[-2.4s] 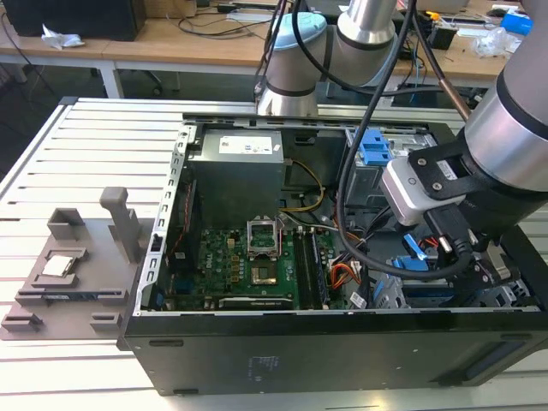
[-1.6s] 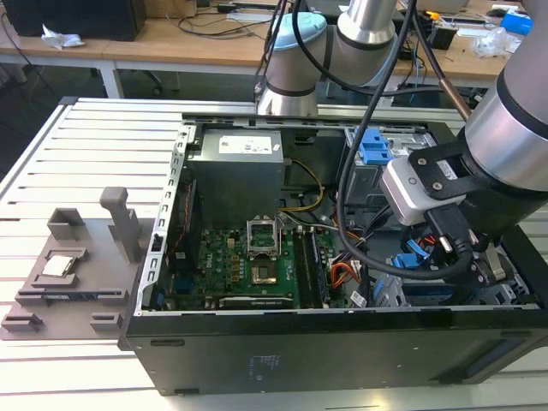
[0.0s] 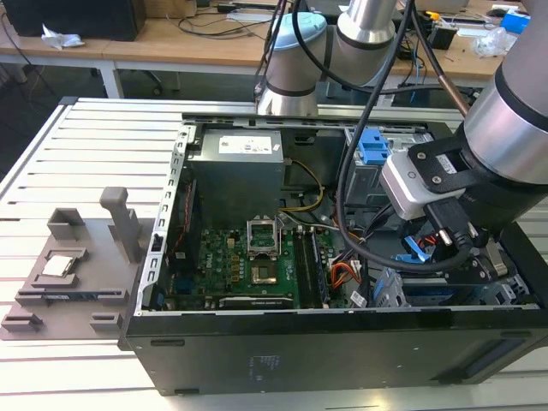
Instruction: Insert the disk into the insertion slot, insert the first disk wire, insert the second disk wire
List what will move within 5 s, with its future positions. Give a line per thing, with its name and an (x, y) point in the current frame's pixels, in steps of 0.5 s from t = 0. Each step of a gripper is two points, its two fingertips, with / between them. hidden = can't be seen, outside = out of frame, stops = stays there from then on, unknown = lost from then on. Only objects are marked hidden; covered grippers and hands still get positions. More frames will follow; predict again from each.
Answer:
gripper: (410, 234)/(428, 266) (410, 234)/(428, 266) (410, 233)/(429, 266) (412, 236)/(427, 263) (412, 237)/(427, 263) (412, 237)/(427, 263) (416, 245)/(422, 255) (416, 246)/(421, 254) (418, 247)/(423, 256) (425, 251)/(430, 259) (430, 251)/(435, 259)

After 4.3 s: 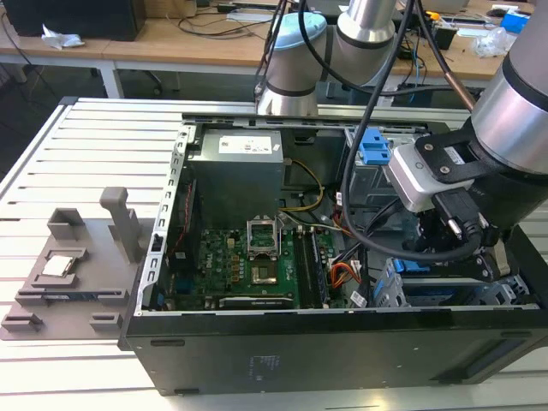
gripper: (423, 251)/(428, 259) (428, 251)/(433, 259) (436, 249)/(441, 258) (442, 249)/(447, 257) (444, 250)/(449, 258) (446, 250)/(450, 258) (444, 248)/(452, 260) (445, 248)/(453, 262) (445, 248)/(452, 261) (446, 250)/(452, 259) (448, 247)/(454, 256)

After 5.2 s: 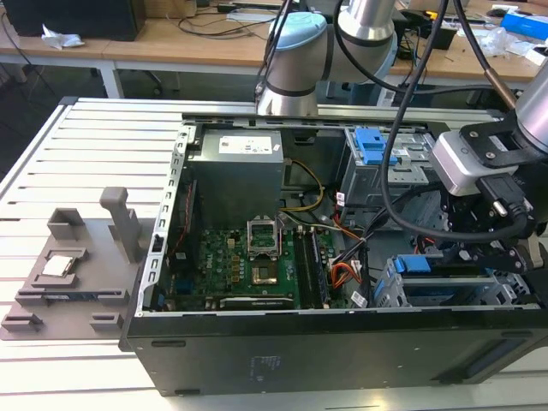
gripper: (449, 247)/(454, 256) (449, 246)/(454, 256) (451, 249)/(452, 252) (453, 247)/(454, 250) (455, 248)/(456, 250) (456, 254)/(457, 257) stops

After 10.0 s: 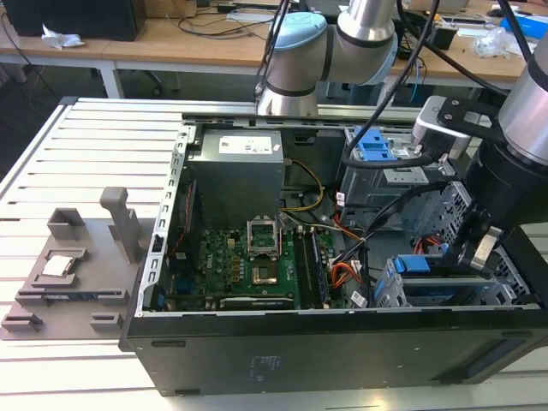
gripper: (457, 260)/(457, 262) (459, 261)/(458, 264) (455, 258)/(455, 260) (454, 256)/(453, 258) (454, 255)/(453, 258) (459, 248)/(456, 254) (459, 243)/(458, 250) (456, 242)/(456, 249) (455, 244)/(455, 251) (456, 251)/(456, 252) (458, 257)/(458, 257)

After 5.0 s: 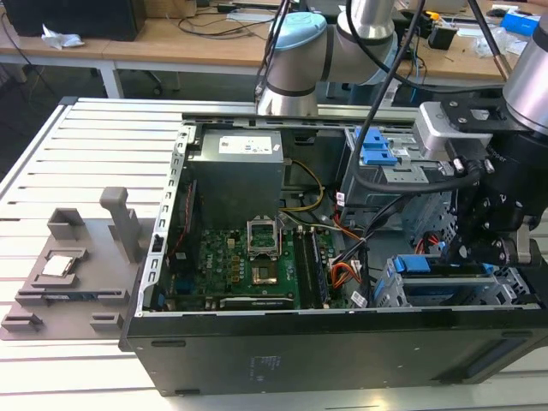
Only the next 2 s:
gripper: (458, 257)/(458, 257) (451, 256)/(451, 256) (448, 251)/(448, 251) (453, 243)/(453, 243) (453, 243)/(453, 243)

